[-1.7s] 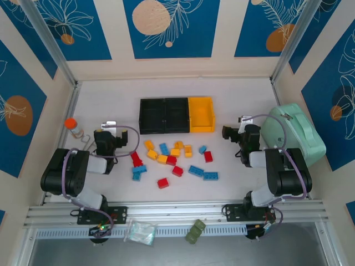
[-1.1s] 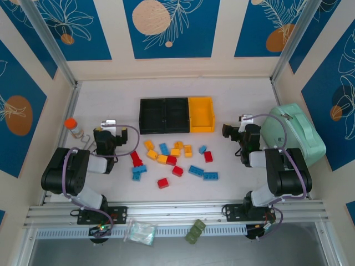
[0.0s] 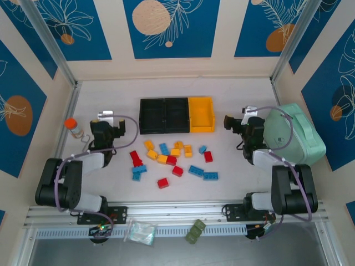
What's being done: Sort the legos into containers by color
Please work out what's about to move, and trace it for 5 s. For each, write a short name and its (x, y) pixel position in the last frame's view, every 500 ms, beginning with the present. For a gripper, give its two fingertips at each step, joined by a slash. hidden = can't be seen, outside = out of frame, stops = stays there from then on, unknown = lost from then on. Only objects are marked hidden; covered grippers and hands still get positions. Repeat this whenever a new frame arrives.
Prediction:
red lego brick: (208, 157) (208, 157) (208, 157) (207, 157) (209, 153) (204, 132) (201, 122) (199, 121) stops
robot's left gripper: (99, 121)/(119, 121) (104, 119)/(121, 111) (133, 148)/(144, 143) (140, 158)/(152, 154) (142, 160)/(153, 155) (152, 155)/(163, 152) (159, 152)/(171, 150) (157, 154)/(169, 152) (152, 157)/(164, 154) (153, 167)/(166, 166) (153, 171)/(165, 170)
robot's right gripper: (230, 116)/(249, 118) (236, 113)/(247, 122) (213, 148)/(225, 153) (204, 156)/(213, 157) (207, 156)/(212, 156) (202, 132)/(207, 132) (200, 123)/(204, 123) (197, 122)/(206, 123) (200, 123)/(210, 124) (199, 156)/(211, 155) (190, 167)/(202, 165)

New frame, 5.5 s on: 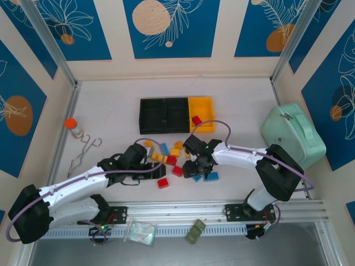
long blue lego brick: (194, 175) (194, 170) (183, 135) (180, 128) (178, 122) hidden (178, 120) (178, 120) hidden hidden hidden
yellow lego brick: (188, 151) (188, 151) (188, 151) (188, 151) (188, 151) (188, 151) (188, 151) (188, 151) (188, 151) (189, 151) (168, 132)
robot's left gripper: (152, 173)/(165, 172) (151, 173)/(164, 171) (149, 161)/(162, 157) (145, 158)/(158, 153) (144, 160)/(157, 155) (143, 161)/(156, 156) (146, 164)/(159, 161) (150, 164)/(163, 162) (150, 166)/(163, 163) (149, 165)/(162, 162) (137, 165)/(151, 161)
robot's right gripper: (188, 175)/(199, 172) (192, 171)/(197, 170) (180, 136)/(185, 135) (177, 122)/(182, 122) (174, 121)/(182, 121) (176, 125)/(185, 124) (188, 138)/(199, 138) (187, 148)/(197, 147) (185, 151)/(194, 151) (187, 151)/(192, 151) (167, 130)/(172, 129)

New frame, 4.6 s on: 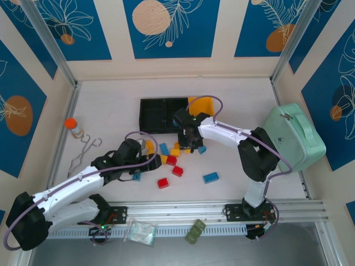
yellow lego brick: (187, 147) (164, 129) (157, 124) (152, 121) stops
small blue lego brick: (202, 149) (202, 149) hidden hidden (202, 149) (202, 149) (202, 149) (200, 148) (188, 134) (178, 126) (173, 124)
robot's left gripper: (146, 164)/(160, 161) (135, 166)/(149, 161) (131, 170)/(145, 165) (130, 172)/(144, 167) (132, 172)/(146, 167) (149, 168)/(162, 165) (160, 165)/(174, 165) (159, 165)/(173, 165) (150, 163)/(164, 162) (143, 164)/(157, 161) (143, 164)/(157, 162)
robot's right gripper: (185, 148)/(190, 147) (161, 128)/(166, 127) (149, 122)/(154, 122) (149, 120)/(158, 119) (155, 125)/(164, 123) (188, 140)/(199, 139) (197, 144)/(209, 146) (200, 148)/(206, 149) (185, 134)/(191, 134) (174, 125)/(180, 125) (171, 118)/(178, 118)

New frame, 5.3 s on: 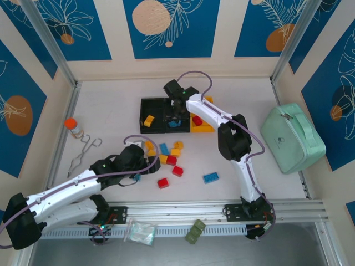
long blue lego brick: (211, 178) (211, 178) (211, 178) (211, 178) (209, 178) (200, 161) (187, 139) (177, 120) (172, 115) stops
robot's left gripper: (143, 164)/(157, 162) (144, 165)/(159, 163) (156, 169)/(170, 169) (160, 169)/(173, 169) (161, 169)/(174, 169) (159, 169)/(173, 168) (148, 166)/(162, 164) (139, 165)/(153, 162) (138, 166)/(152, 163) (133, 171)/(147, 167) (127, 176)/(142, 174)
robot's right gripper: (169, 118)/(178, 118) (175, 121)/(184, 121) (193, 143)/(208, 145) (208, 168)/(223, 175) (207, 175)/(216, 179) (200, 160)/(205, 162) (184, 131)/(189, 132) (175, 115)/(180, 116) (171, 113)/(180, 114) (176, 117)/(185, 118) (178, 149)/(188, 148)

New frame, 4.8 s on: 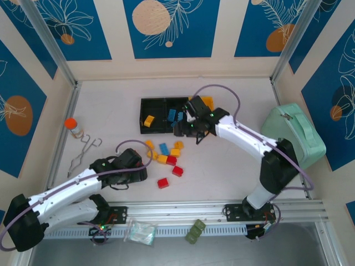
robot's left gripper: (128, 176)/(143, 173) (129, 176)/(142, 176) (135, 175)/(141, 175) (140, 167)/(145, 167) (167, 140)/(172, 140) (175, 121)/(179, 121) (171, 117)/(178, 118) (169, 117)/(179, 119) (152, 131)/(164, 133) (131, 160)/(147, 160) (132, 170)/(148, 168)
robot's right gripper: (178, 132)/(188, 133) (179, 169)/(187, 168) (175, 175)/(183, 174) (177, 171)/(185, 170) (193, 161)/(202, 162) (196, 162)/(205, 164) (197, 162)/(206, 164) (197, 163)/(206, 164) (189, 162)/(199, 162) (178, 168)/(187, 164) (176, 168)/(185, 165)

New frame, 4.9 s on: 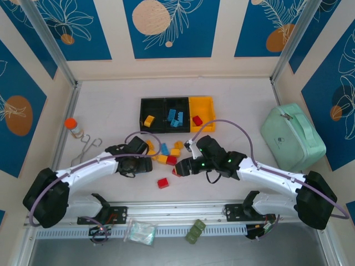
long blue lego brick: (139, 170) hidden hidden hidden hidden (175, 114) hidden (175, 113) stops
robot's left gripper: (131, 169)/(148, 167) (134, 170)/(146, 168) (147, 146)/(159, 146) (168, 120)/(179, 121) (171, 110)/(182, 110) (169, 111)/(183, 112) (169, 110)/(183, 111) (156, 128)/(170, 129) (157, 140)/(170, 140) (159, 148)/(169, 147) (163, 145)/(168, 144)
robot's right gripper: (176, 168)/(185, 165) (176, 168)/(185, 165) (186, 156)/(195, 154) (195, 155)/(204, 154) (198, 149)/(209, 149) (198, 145)/(208, 146) (197, 146)/(207, 147) (193, 150)/(203, 150) (189, 156)/(199, 155) (190, 155)/(201, 154) (191, 154)/(201, 153)

